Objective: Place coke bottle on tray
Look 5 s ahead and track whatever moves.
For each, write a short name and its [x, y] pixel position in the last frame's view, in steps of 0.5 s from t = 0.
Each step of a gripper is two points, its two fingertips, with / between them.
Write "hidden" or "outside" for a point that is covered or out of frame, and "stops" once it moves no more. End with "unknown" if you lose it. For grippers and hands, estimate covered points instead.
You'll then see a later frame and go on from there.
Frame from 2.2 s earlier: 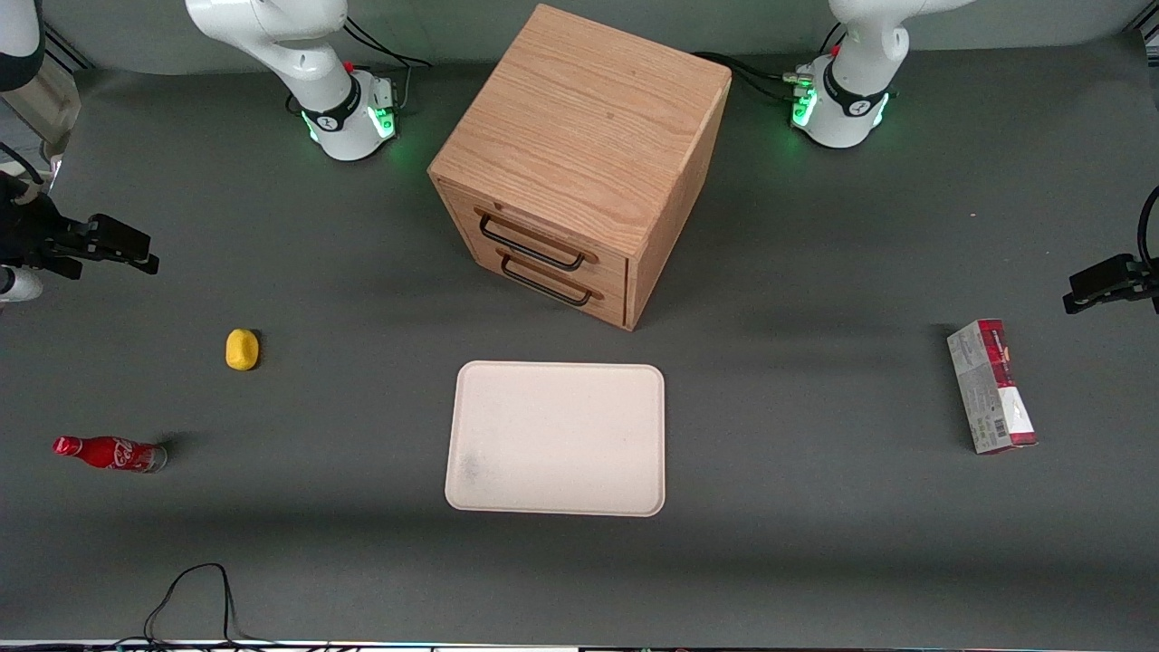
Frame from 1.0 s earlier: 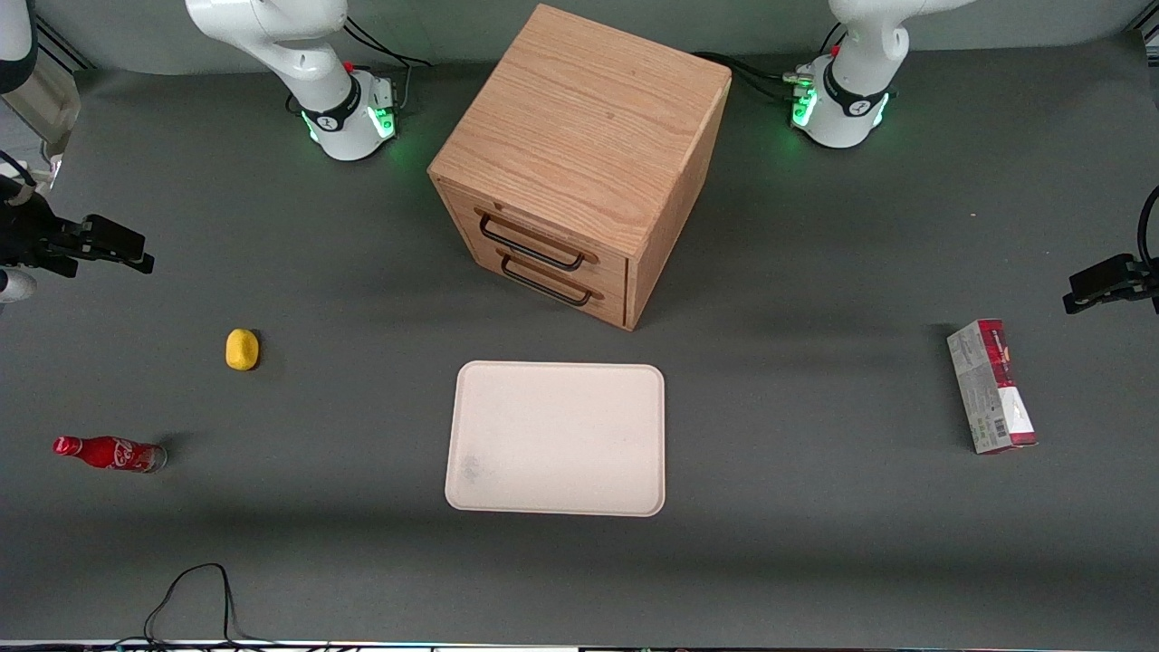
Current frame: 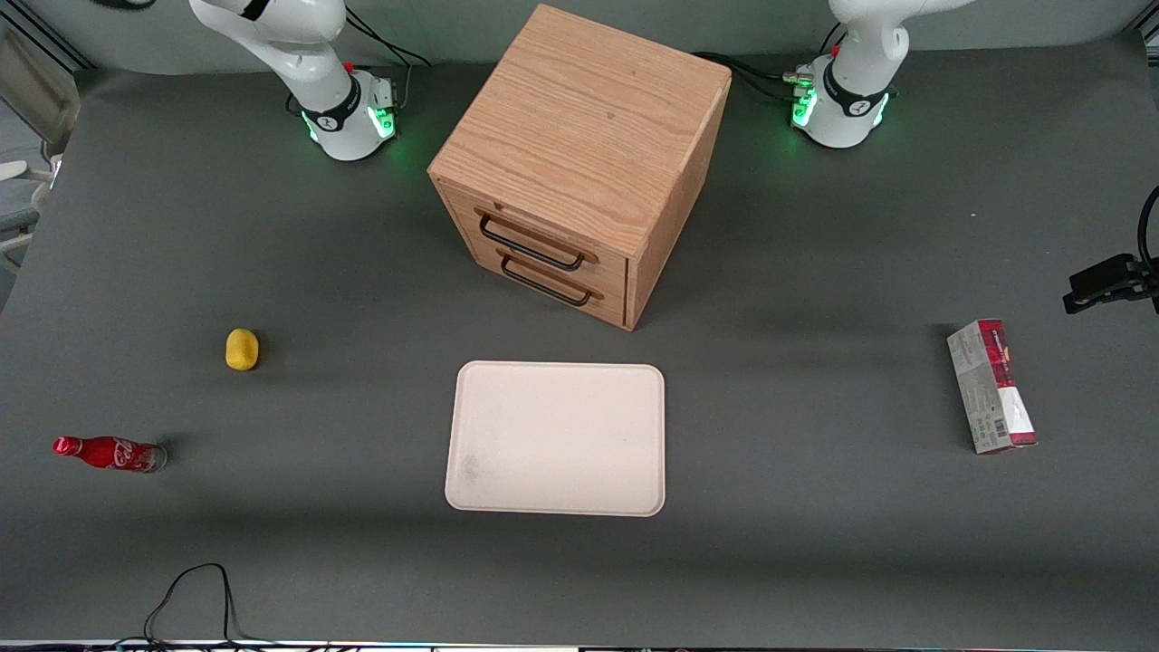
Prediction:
red coke bottle: [114, 453] [114, 453] [114, 453] [114, 453] [114, 453] [112, 453] [96, 446] [44, 413] [7, 357] [120, 356] [322, 351]
gripper: outside outside outside/[30, 416] [24, 450]/[81, 441] [50, 459]/[105, 450] [65, 457]/[94, 452] [67, 456]/[86, 452] outside outside [41, 355]/[69, 344] [303, 329]/[329, 318]

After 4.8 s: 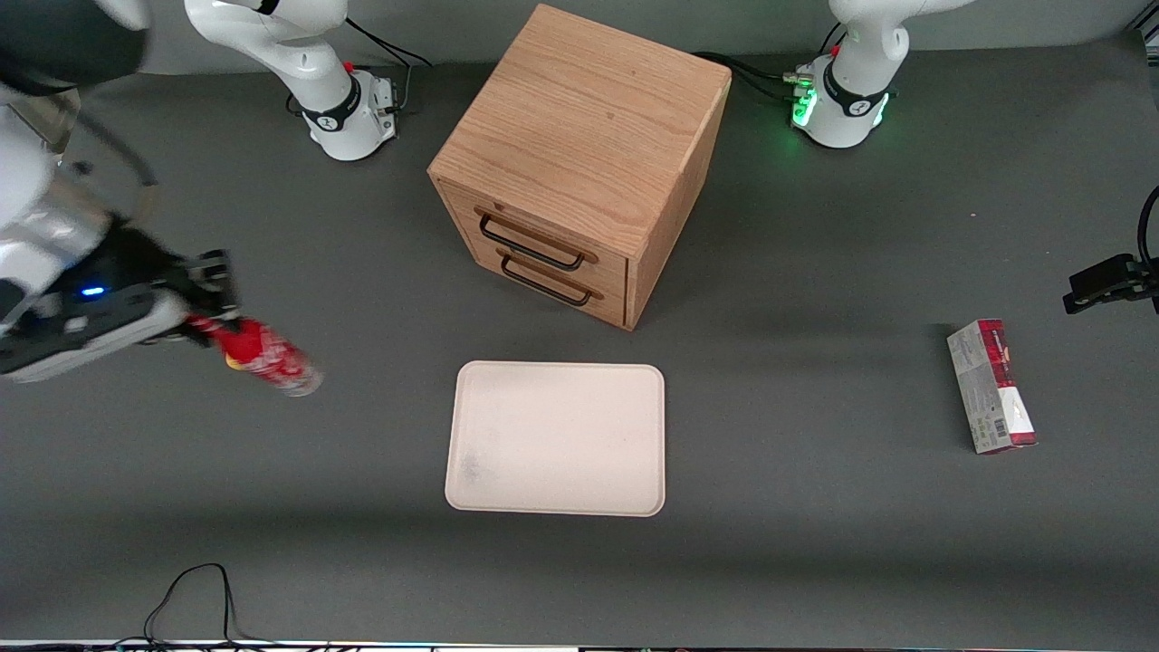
red coke bottle: [261, 351] [421, 350] [451, 394] [474, 442] [474, 450] stops
gripper: [210, 339]/[236, 328] [395, 333]/[419, 323] [420, 406]/[441, 398] [451, 439]/[469, 433] [452, 451]/[470, 445] [442, 455]/[479, 444] [404, 433]/[464, 416] [300, 337]/[374, 322] [156, 282]/[234, 278] [83, 266]/[155, 267] [64, 268]/[138, 263]

